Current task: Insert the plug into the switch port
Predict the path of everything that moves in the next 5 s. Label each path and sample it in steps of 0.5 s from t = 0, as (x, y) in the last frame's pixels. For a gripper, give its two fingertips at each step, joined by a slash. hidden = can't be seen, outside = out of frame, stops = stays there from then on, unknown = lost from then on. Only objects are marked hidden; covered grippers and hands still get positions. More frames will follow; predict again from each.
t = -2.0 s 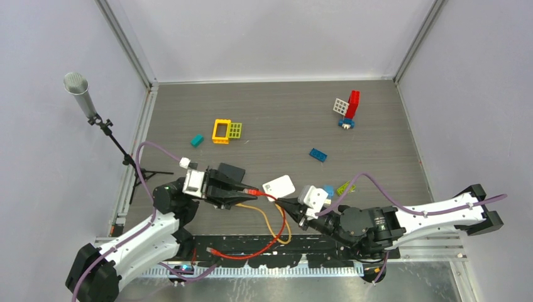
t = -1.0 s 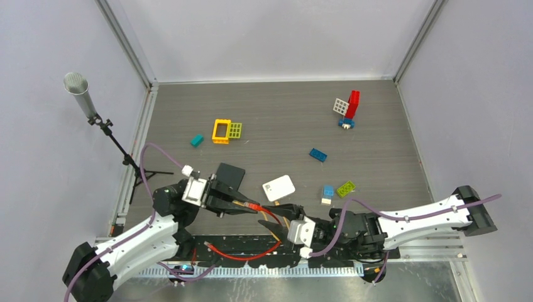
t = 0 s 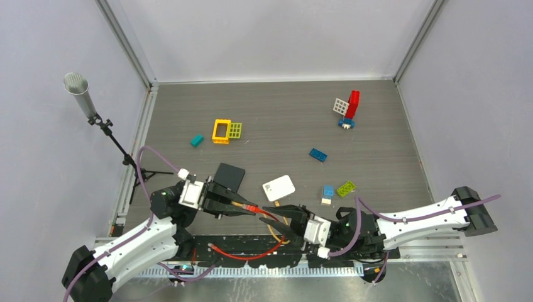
red network cable: (264, 254) (264, 254) (287, 240) (289, 252) (278, 258) (275, 263) (276, 257) (276, 253) stops
white network switch: (279, 188) (279, 188) (279, 188) (279, 188) (279, 188) (279, 188) (278, 188) (274, 188) (269, 189) stops
robot's left gripper: (256, 207)/(255, 210) (256, 207)/(255, 211) (258, 171)/(259, 202) (261, 152)/(277, 163) (273, 162)/(286, 171) (270, 170)/(284, 177) (270, 175)/(282, 180) (272, 177)/(283, 182) (263, 173)/(276, 177) stops
robot's right gripper: (259, 218)/(262, 209) (260, 215)/(262, 210) (277, 189)/(277, 189) (300, 197)/(300, 197) (299, 210)/(299, 210) (294, 213)/(294, 213) (297, 209)/(297, 209) (298, 204)/(298, 204) (294, 193)/(294, 193) (296, 201)/(296, 201) (288, 203)/(288, 203)

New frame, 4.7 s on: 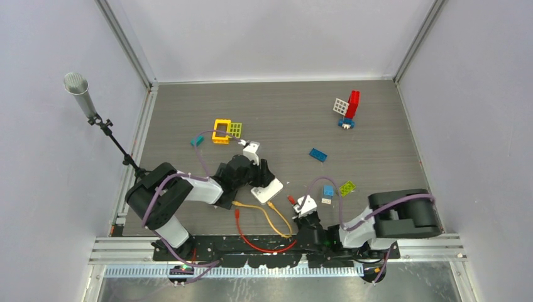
robot's right gripper: (296, 205)/(296, 205) (285, 204)/(285, 204) (283, 204)/(283, 204) (282, 202)/(282, 202) (283, 202)/(283, 202) (282, 200)/(282, 200) (281, 199)/(281, 199) (281, 197)/(281, 197) (284, 198)/(284, 198) (285, 199)/(285, 199) (289, 200)/(289, 200)

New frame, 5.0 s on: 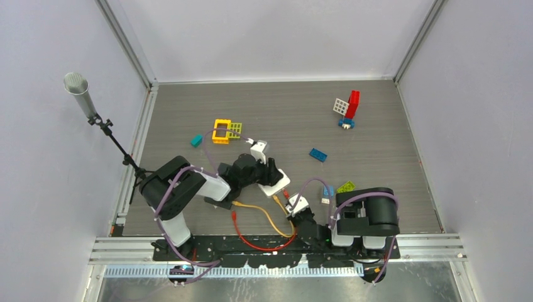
red network cable: (276, 249) (278, 251) (278, 249) (279, 246) (279, 243) (280, 242) (282, 241) (283, 238) (284, 236) stops
white network switch: (274, 183) (275, 185) (275, 184) (275, 181) (276, 178) (279, 177) (282, 175) (284, 172) stops
yellow network cable: (277, 229) (276, 233) (277, 231) (279, 229) (281, 226) (281, 226) (281, 225) (283, 223) stops
robot's left gripper: (274, 172)/(283, 175) (275, 174)/(284, 178) (277, 176)/(285, 180) (275, 173)/(283, 177) (277, 168)/(284, 172) (279, 167)/(286, 171) (286, 168)/(292, 173) (286, 164)/(293, 169) stops
robot's right gripper: (289, 200)/(289, 200) (290, 203)/(290, 203) (291, 202)/(291, 202) (291, 197)/(291, 197) (290, 192)/(290, 192) (291, 191)/(291, 191) (294, 191)/(294, 191) (296, 185)/(296, 185) (295, 184)/(295, 184) (298, 187)/(298, 187) (300, 183)/(300, 183)

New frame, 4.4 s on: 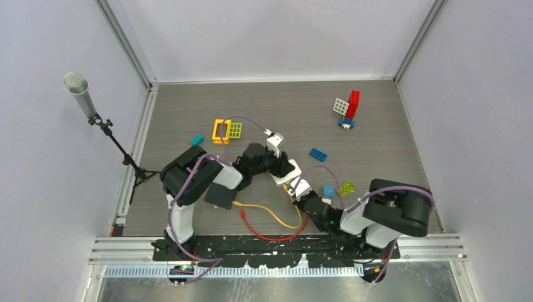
red network cable: (286, 239) (287, 237) (287, 235) (288, 233) (287, 235) (283, 244) (279, 252) stops
white network switch: (286, 172) (286, 170) (286, 168) (285, 166) (282, 169) (276, 180) (271, 190) (274, 189) stops
yellow network cable: (283, 224) (284, 221) (284, 219) (284, 217) (282, 218) (278, 227) (274, 234) (276, 233) stops
robot's left gripper: (288, 165)/(295, 170) (289, 163)/(295, 169) (288, 161)/(295, 166) (288, 160)/(295, 165) (286, 158)/(293, 163) (282, 171)/(290, 178) (274, 179)/(286, 187) (262, 185)/(277, 192) (263, 184)/(278, 192) stops
robot's right gripper: (297, 186)/(297, 186) (300, 184)/(300, 184) (297, 182)/(297, 182) (300, 178)/(300, 178) (295, 179)/(295, 179) (286, 200)/(286, 200) (285, 205)/(285, 205) (287, 204)/(289, 203) (283, 204)/(286, 201) (285, 201)/(285, 201) (287, 201)/(288, 201)

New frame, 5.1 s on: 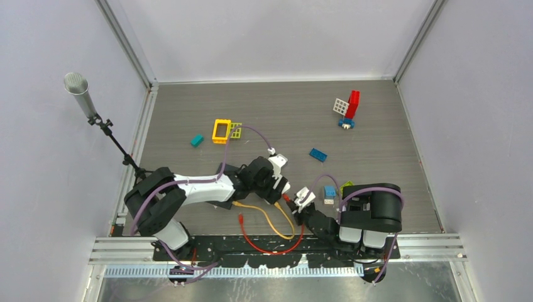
red network cable: (281, 252) (281, 252) (282, 252) (283, 245) (286, 241) (289, 236) (290, 233) (292, 231) (292, 229) (299, 232) (303, 232)
white network switch: (276, 189) (276, 189) (277, 188) (277, 181) (278, 178) stops
yellow network cable: (278, 232) (278, 232) (278, 232) (281, 225) (282, 224) stops
robot's left gripper: (266, 185)/(280, 196) (266, 184)/(279, 194) (266, 184)/(280, 195) (269, 180)/(282, 191) (268, 177)/(283, 188) (257, 156)/(277, 168) (215, 180)/(238, 182) (208, 190)/(230, 188) (207, 192)/(230, 189) (207, 191)/(227, 188) (236, 184)/(247, 195)
robot's right gripper: (287, 201)/(288, 201) (288, 202)/(288, 201) (289, 202)/(289, 201) (291, 191)/(291, 191) (291, 190)/(292, 190) (292, 184)/(298, 179) (287, 174)/(303, 165) (246, 230)/(257, 217) (247, 225)/(254, 219) (259, 230)/(259, 230) (270, 221)/(270, 221)

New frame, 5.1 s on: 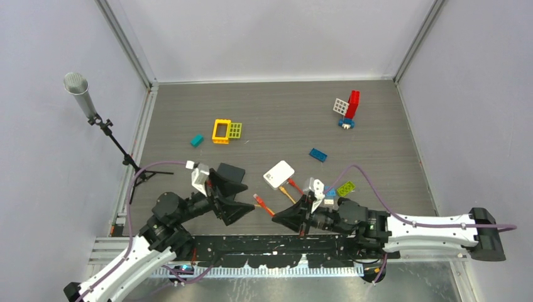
red network cable: (303, 231) (309, 235) (311, 237) (311, 237) (311, 237) (301, 219) (289, 206) (286, 203) stops
robot's left gripper: (248, 186)/(254, 204) (254, 194)/(252, 223) (265, 213)/(259, 235) (264, 220)/(260, 234) (263, 226)/(263, 229) (262, 187)/(264, 189) (248, 188)/(250, 187) (238, 191)/(239, 189) (236, 190)/(237, 188) (237, 190)/(238, 188) (226, 192)/(235, 175)
robot's right gripper: (273, 218)/(273, 218) (276, 233)/(276, 233) (277, 236)/(277, 236) (277, 235)/(277, 235) (277, 234)/(277, 234) (278, 223)/(283, 200) (266, 207)/(270, 188) (250, 195)/(253, 180) (244, 193)/(245, 183) (248, 190)/(248, 187) (257, 188)/(257, 188)

